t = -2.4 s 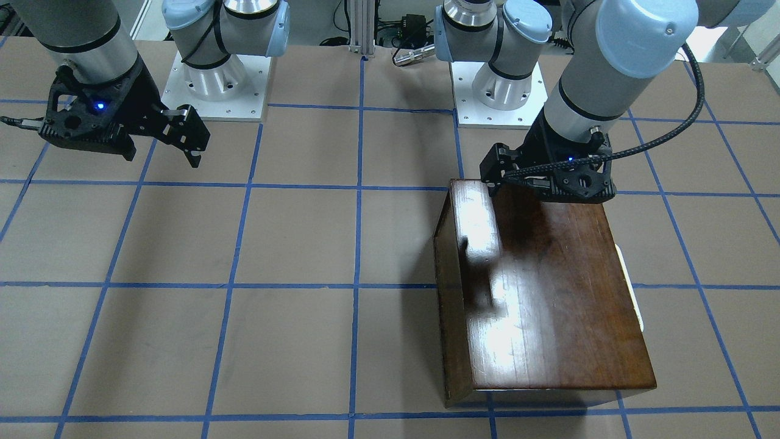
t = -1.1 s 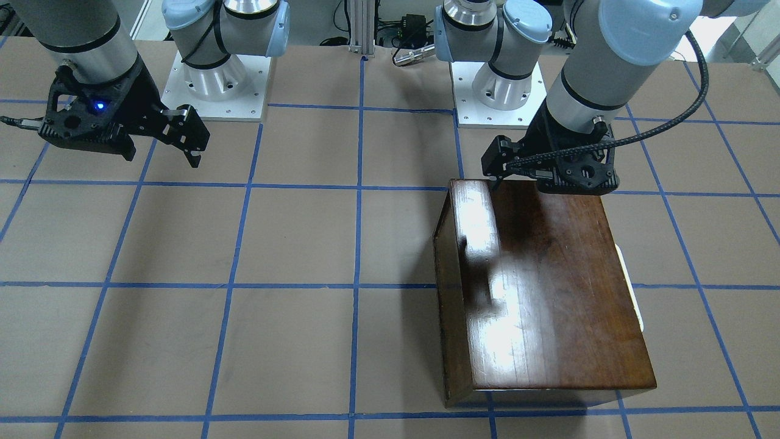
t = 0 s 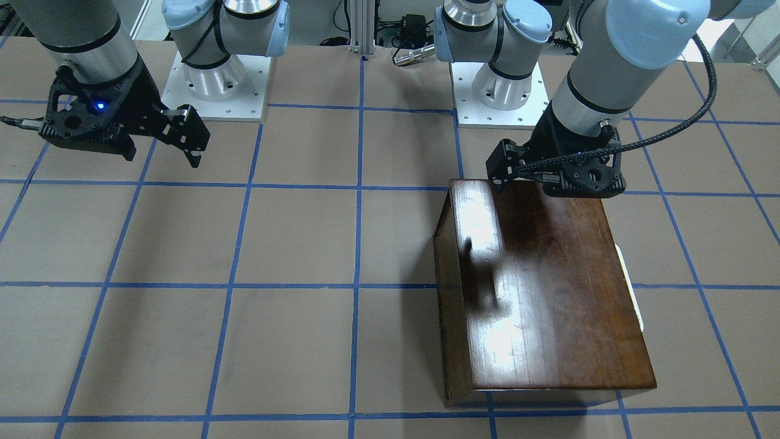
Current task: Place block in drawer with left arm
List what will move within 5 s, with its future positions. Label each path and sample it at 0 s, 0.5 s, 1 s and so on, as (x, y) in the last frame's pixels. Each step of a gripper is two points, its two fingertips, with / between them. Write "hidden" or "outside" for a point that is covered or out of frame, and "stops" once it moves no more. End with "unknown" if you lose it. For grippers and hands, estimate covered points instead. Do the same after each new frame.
robot's left gripper: (553, 191)/(498, 190) (563, 192)/(509, 192) (614, 200)/(561, 203) (670, 214)/(622, 220) (696, 252)/(651, 253) (676, 282)/(635, 281) (663, 290)/(624, 288) (658, 292)/(619, 288) stops

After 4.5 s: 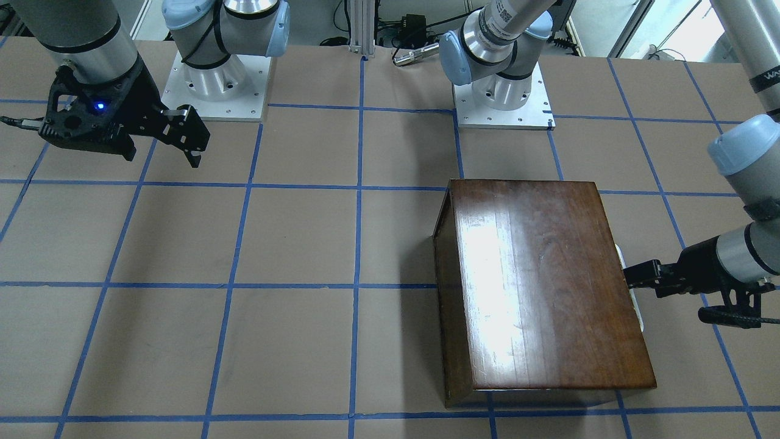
wooden drawer with white handle: (570, 294) (571, 294) (574, 294) (582, 294) (588, 294) (593, 294) (598, 294) (602, 294) (606, 294) (610, 294) (613, 294)
robot's left gripper: (654, 292)/(616, 287) (654, 295)/(616, 286) (657, 296)/(619, 284) (668, 297)/(630, 285) (676, 300)/(638, 287) (684, 303)/(645, 290) (689, 305)/(650, 292) (696, 308)/(656, 294) (701, 311)/(661, 297) (705, 311)/(664, 297) (710, 313)/(669, 300)

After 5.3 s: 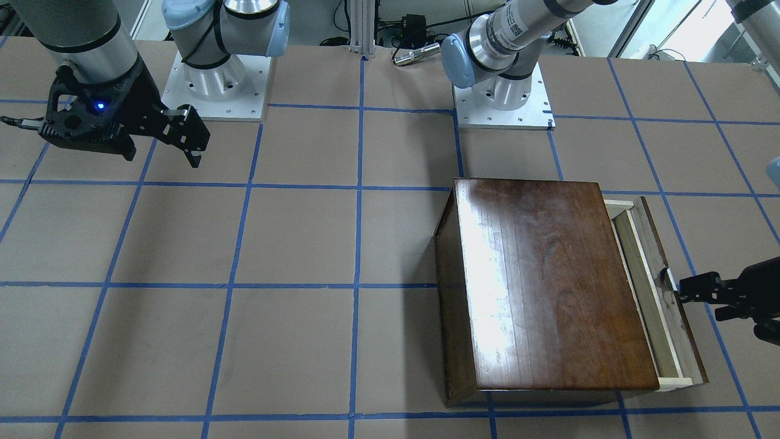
wooden drawer with white handle: (615, 294) (618, 294) (621, 294) (626, 294) (632, 294) (635, 294) stops
robot's left gripper: (714, 315)/(672, 301) (718, 317)/(675, 303) (720, 318)/(677, 303) (724, 317)/(682, 302) (733, 320)/(690, 305) (739, 322)/(695, 307) (743, 322)/(698, 307) (747, 323)/(702, 308) (746, 317)/(700, 301) (769, 307)/(722, 292) outside/(773, 303)

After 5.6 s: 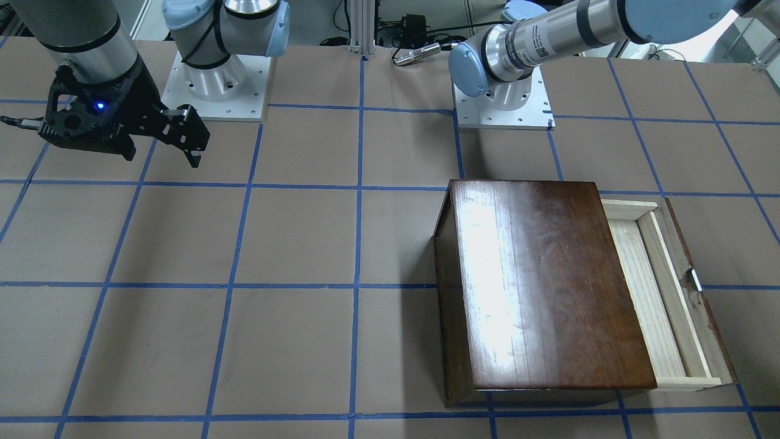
yellow block: hidden hidden hidden hidden hidden hidden hidden hidden hidden (721, 298) (703, 299)
robot's left gripper: outside outside outside outside outside outside outside outside outside (769, 300)/(739, 299) (706, 298)/(677, 299)

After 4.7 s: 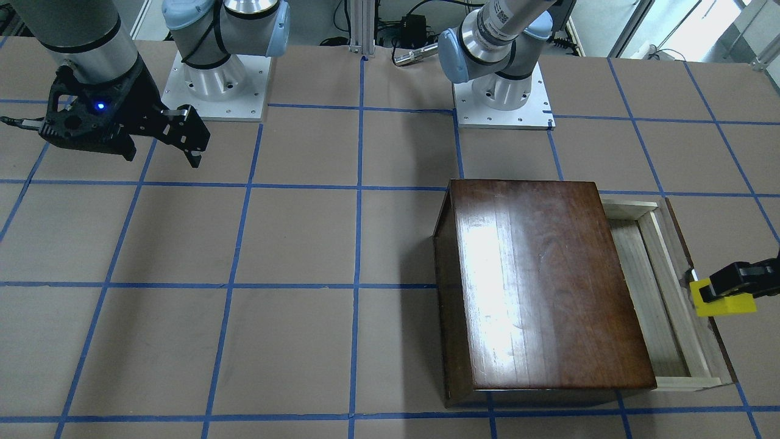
yellow block: (721, 298) (696, 301) (681, 304) (666, 306) (657, 306) stops
robot's left gripper: (734, 296)/(705, 297) (689, 303)/(661, 304) (681, 309)/(652, 309) (672, 310)/(644, 309) (692, 308)/(644, 306) (714, 284)/(662, 289) (686, 255)/(630, 261) (598, 235)/(538, 237) (559, 208)/(501, 207) (553, 193)/(497, 191) (548, 191)/(493, 189)

